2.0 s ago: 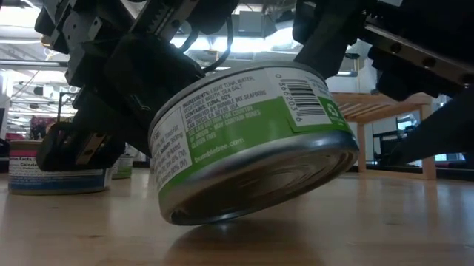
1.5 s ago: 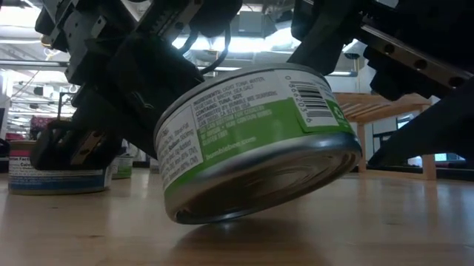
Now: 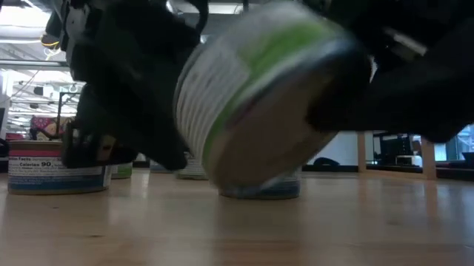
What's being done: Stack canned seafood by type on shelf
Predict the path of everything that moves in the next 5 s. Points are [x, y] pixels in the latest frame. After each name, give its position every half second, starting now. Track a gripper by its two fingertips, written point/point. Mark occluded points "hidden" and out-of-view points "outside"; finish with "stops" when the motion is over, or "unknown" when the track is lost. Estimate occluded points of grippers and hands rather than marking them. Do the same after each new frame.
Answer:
green tuna can: [273, 98] hidden hidden [270, 25] [262, 66] [258, 74] [258, 76] [258, 77] [258, 79] stops
robot's left gripper: [162, 162]/[175, 137] outside outside [257, 15]/[257, 15] [259, 18]/[259, 18] [265, 51]/[265, 51] [273, 62]/[273, 61] [271, 63]/[271, 63] [268, 67]/[268, 67] [265, 71]/[265, 71] [263, 72]/[263, 72]
robot's right gripper: [296, 115]/[267, 84] [285, 8]/outside outside [274, 28]/[275, 17] [266, 72]/[265, 63] [263, 79]/[263, 70] stops

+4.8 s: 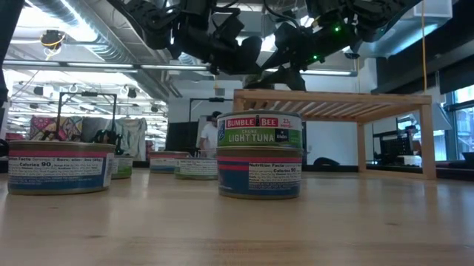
robot's left gripper: [262, 73]/[262, 73] [262, 72]/[262, 72] [261, 73]/[261, 73] [262, 34]/[262, 34] outside outside [265, 77]/[256, 79] [238, 115]/[225, 123] [232, 120]/[226, 125] [231, 121]/[231, 121] [247, 107]/[247, 107]
robot's right gripper: [263, 81]/[262, 69] [263, 82]/[262, 70] [267, 75]/[267, 63] [273, 58]/[271, 45] [294, 44]/[286, 34] outside/[330, 1] [370, 90]/[330, 81] [353, 99]/[316, 86] [350, 96]/[313, 84] [340, 97]/[307, 82] [317, 95]/[290, 76]

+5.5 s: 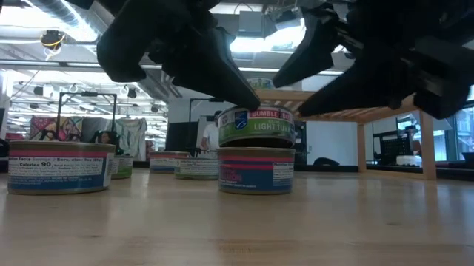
green tuna can: [256, 126] [261, 124] [266, 121] [267, 119] [262, 105] [259, 69] [260, 36] [264, 54] [262, 64] stops
robot's left gripper: [255, 105]/[255, 105] [261, 100]/[261, 100] [268, 92]/[268, 92] [271, 88]/[271, 88] [271, 73]/[272, 71] outside outside [241, 8]/[243, 7] [254, 31]/[254, 31] [264, 51]/[264, 51] [265, 51]/[265, 51]
robot's right gripper: [299, 111]/[276, 86] [305, 125]/[274, 89] [298, 139]/[272, 98] [289, 132]/[276, 110] [285, 127]/[275, 109] [266, 64]/[261, 48] [272, 36]/[270, 23] [270, 55]/[268, 47] [268, 68]/[267, 60] [263, 66]/[261, 58] [265, 69]/[262, 61]

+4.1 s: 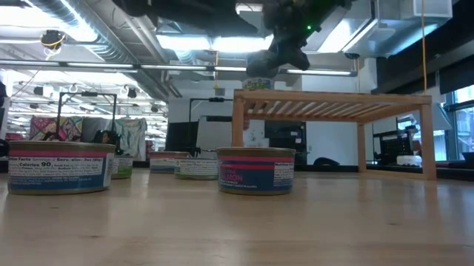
robot's left gripper: [258, 33]/[258, 33] [265, 51]/[265, 51] [265, 51]/[265, 51] [264, 53]/[264, 53] [262, 58]/[263, 58] [260, 61]/[260, 61] [255, 65]/[255, 65] [261, 38]/[261, 38] [265, 18]/[265, 18] outside [267, 76]/[267, 76]
robot's right gripper: [269, 68]/[267, 60] [263, 66]/[261, 58] [265, 69]/[263, 61] [267, 72]/[264, 64] [267, 72]/[264, 64] [268, 75]/[263, 63] [268, 75]/[263, 61] [277, 70]/[273, 54] [302, 63]/[293, 51] [355, 42]/[322, 43] [358, 65]/[321, 64]

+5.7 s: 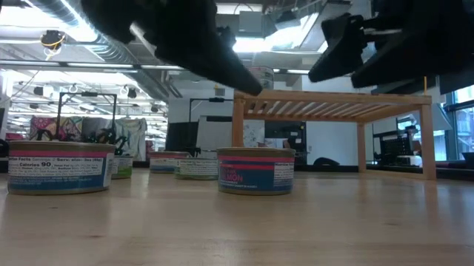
blue and pink salmon can: [256, 171] [256, 171] [256, 171] [250, 170] [252, 170] [254, 168] [258, 165] [263, 161] [265, 156] [267, 150] [269, 144]
robot's left gripper: [257, 93]/[250, 90] [246, 141]/[237, 149] [234, 155]/[227, 162] [232, 158]/[232, 158] [244, 152]/[244, 152] [249, 148]/[249, 148] [257, 143]/[257, 143] [264, 137]/[264, 137] [266, 135]/[266, 135] [272, 115]/[272, 115] [276, 105]/[276, 105]
robot's right gripper: [352, 85]/[311, 81] [349, 131]/[306, 114] [332, 134]/[296, 113] [321, 126]/[289, 102] [306, 164]/[279, 129] [296, 177]/[275, 138] [295, 176]/[274, 136] [294, 174]/[275, 135] [298, 177]/[275, 136] [300, 176]/[278, 134] [296, 167]/[281, 134]

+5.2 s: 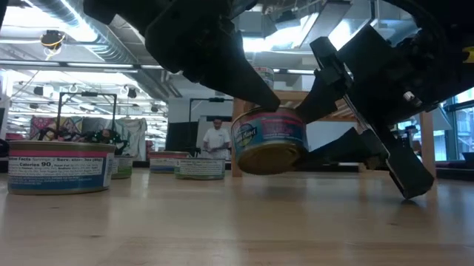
blue and pink salmon can: [270, 141] [264, 125] [273, 96] [303, 49] [310, 55] [311, 76] [315, 82] stops
robot's left gripper: [276, 105]/[276, 105] [276, 90]/[278, 88] [256, 6]/outside outside outside [289, 35]/[296, 30] [306, 55]/[314, 51] [302, 70]/[310, 66] [301, 74]/[309, 70] [298, 80]/[306, 76] [297, 81]/[305, 77]
robot's right gripper: [294, 164]/[282, 137] [284, 152]/[274, 125] [289, 105]/[282, 82] [317, 50]/[316, 32] [318, 74]/[316, 60] [319, 88]/[316, 76] [321, 90]/[317, 79] [324, 94]/[319, 82] [323, 94]/[317, 83] stops

